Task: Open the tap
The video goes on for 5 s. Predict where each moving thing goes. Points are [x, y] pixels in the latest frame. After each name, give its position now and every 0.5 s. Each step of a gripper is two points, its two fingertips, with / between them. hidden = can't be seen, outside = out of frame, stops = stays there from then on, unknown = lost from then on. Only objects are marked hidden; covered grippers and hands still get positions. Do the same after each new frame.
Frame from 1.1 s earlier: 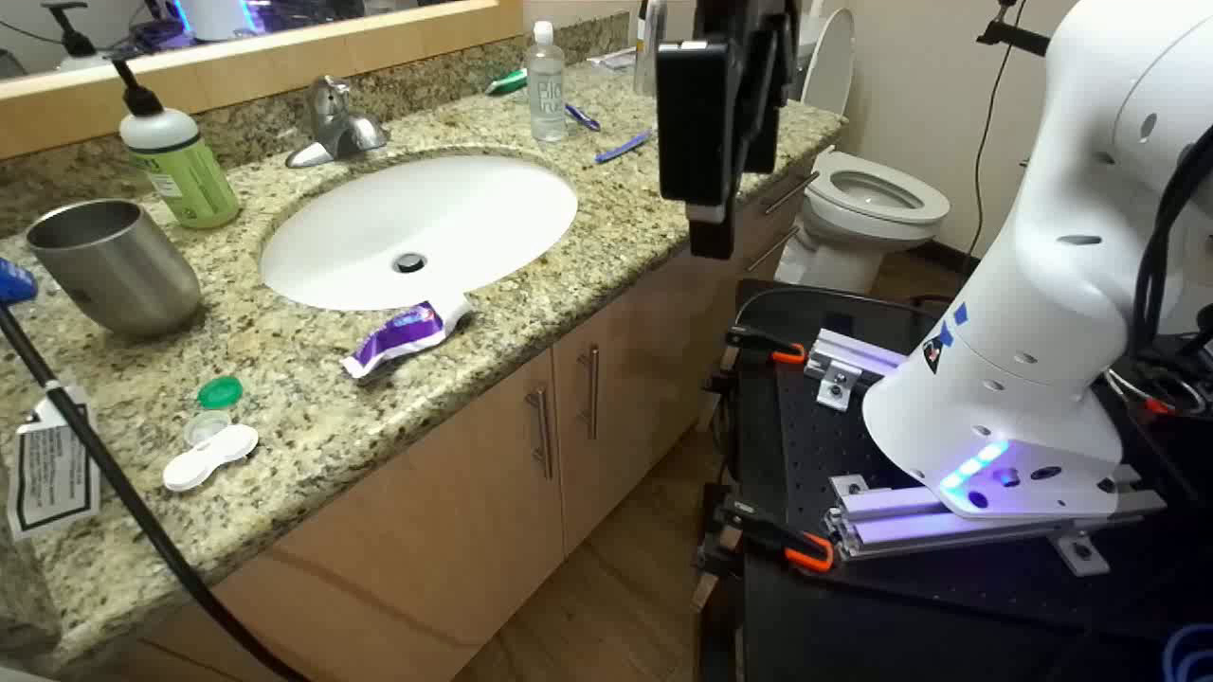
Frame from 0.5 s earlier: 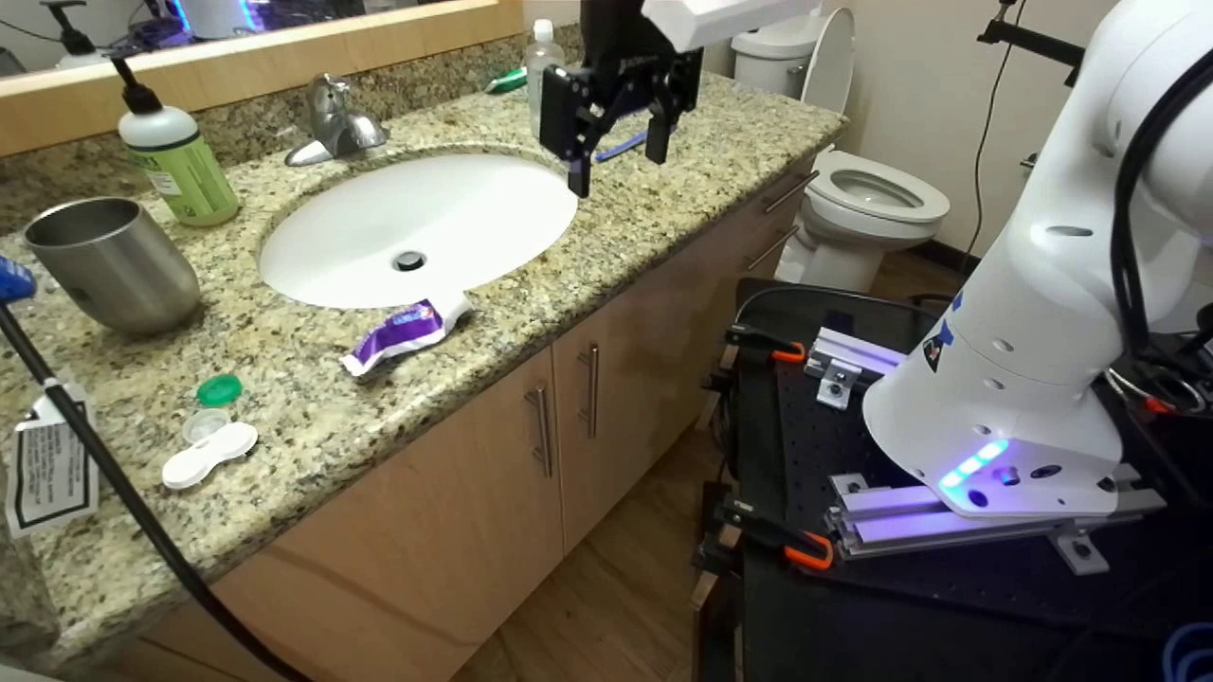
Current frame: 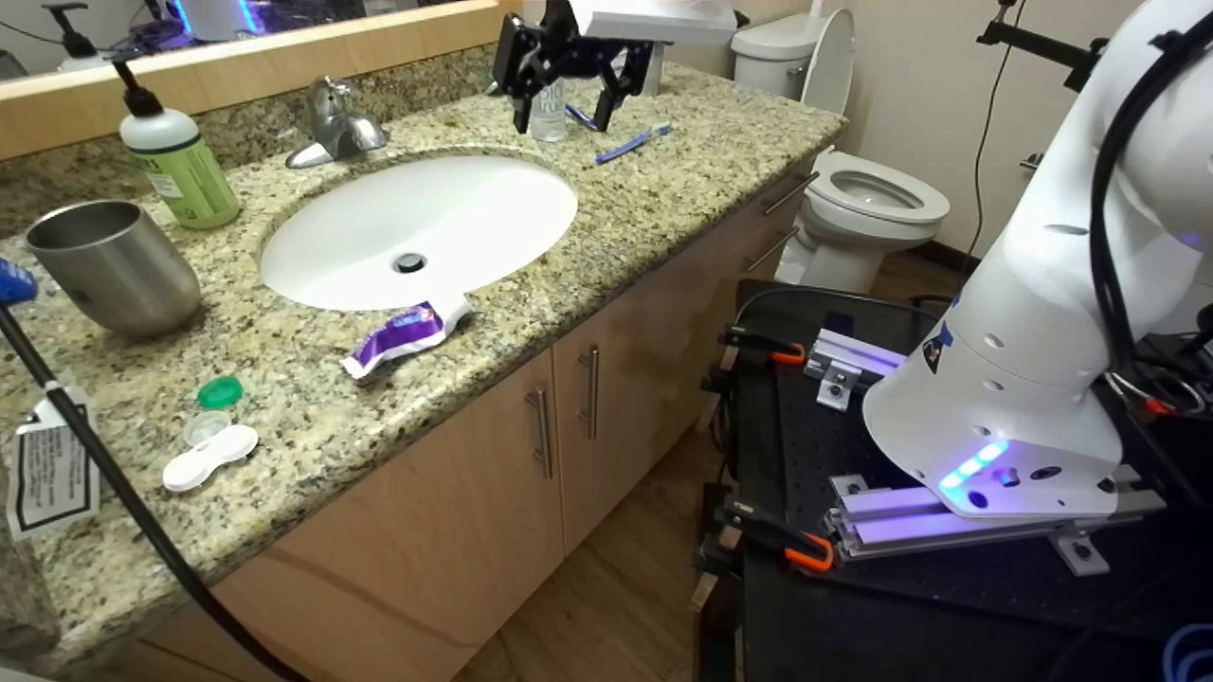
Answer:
black robot gripper: [521, 131]/[599, 129] [473, 95]/[553, 99] outside outside [316, 45]/[394, 36] [318, 33]/[394, 23] [318, 70]/[390, 57] [325, 86]/[387, 73] [330, 100]/[382, 88] [333, 100]/[362, 95] [325, 71]/[352, 71]

